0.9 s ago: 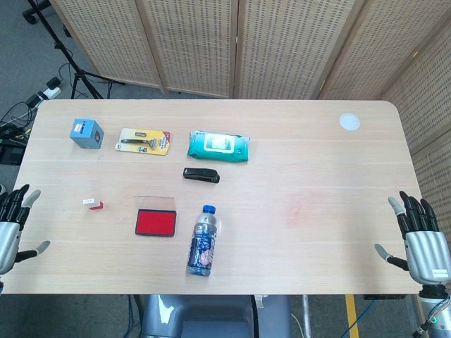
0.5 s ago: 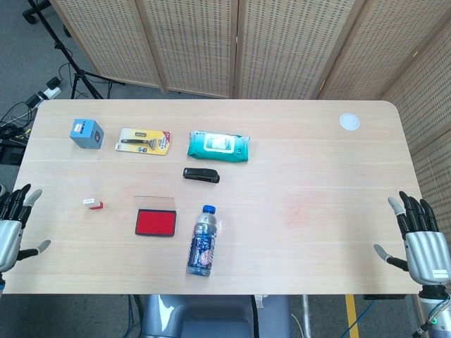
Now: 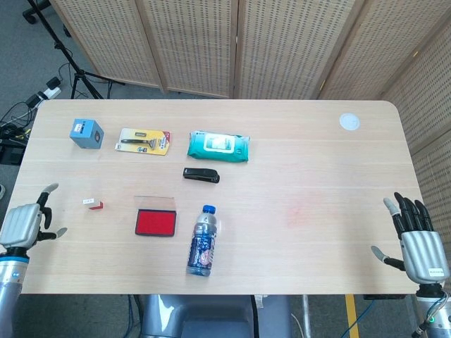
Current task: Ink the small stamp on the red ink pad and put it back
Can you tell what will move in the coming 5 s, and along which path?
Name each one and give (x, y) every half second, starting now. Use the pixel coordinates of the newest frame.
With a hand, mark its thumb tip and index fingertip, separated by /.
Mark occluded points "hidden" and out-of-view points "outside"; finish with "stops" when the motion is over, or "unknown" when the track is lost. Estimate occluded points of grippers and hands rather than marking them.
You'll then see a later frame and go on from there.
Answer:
small white and red stamp: (93, 204) (93, 204) (93, 204) (93, 204) (93, 204) (93, 204) (97, 205) (119, 215) (133, 219) (145, 223) (150, 223)
left robot hand: (66, 229)/(57, 184) (79, 219)/(76, 193) (83, 212)/(82, 196) (85, 208)/(85, 196) (86, 207)/(86, 196) (88, 206)/(89, 199) (92, 208)/(93, 201) (112, 217)/(115, 209) (128, 221)/(131, 213) (141, 224)/(143, 217) (145, 225)/(148, 218)
right robot hand: (372, 247)/(385, 199) (374, 246)/(388, 198) (375, 245)/(390, 197) (375, 244)/(390, 196) (376, 244)/(390, 196) (375, 244)/(390, 196) (375, 244)/(390, 196) (375, 244)/(390, 196) (377, 243)/(393, 195) stops

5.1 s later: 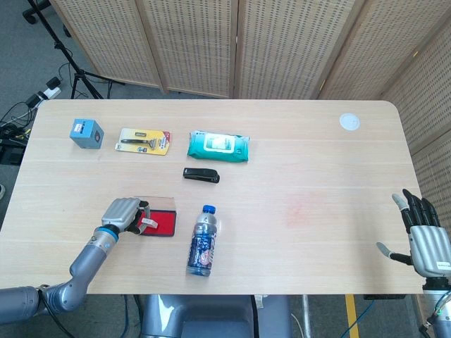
small white and red stamp: (150, 223) (150, 223) (150, 224) (149, 224) (130, 213) (105, 207) (96, 208) (99, 210) stops
left robot hand: (145, 225)/(148, 218) (146, 225)/(149, 218) (146, 225)/(149, 218) (145, 226)/(148, 218) (126, 215)/(129, 208) (101, 209)/(103, 201) (92, 209)/(93, 202) (94, 211)/(96, 203) (94, 211)/(98, 200) (91, 212)/(95, 191) (72, 215)/(68, 174)

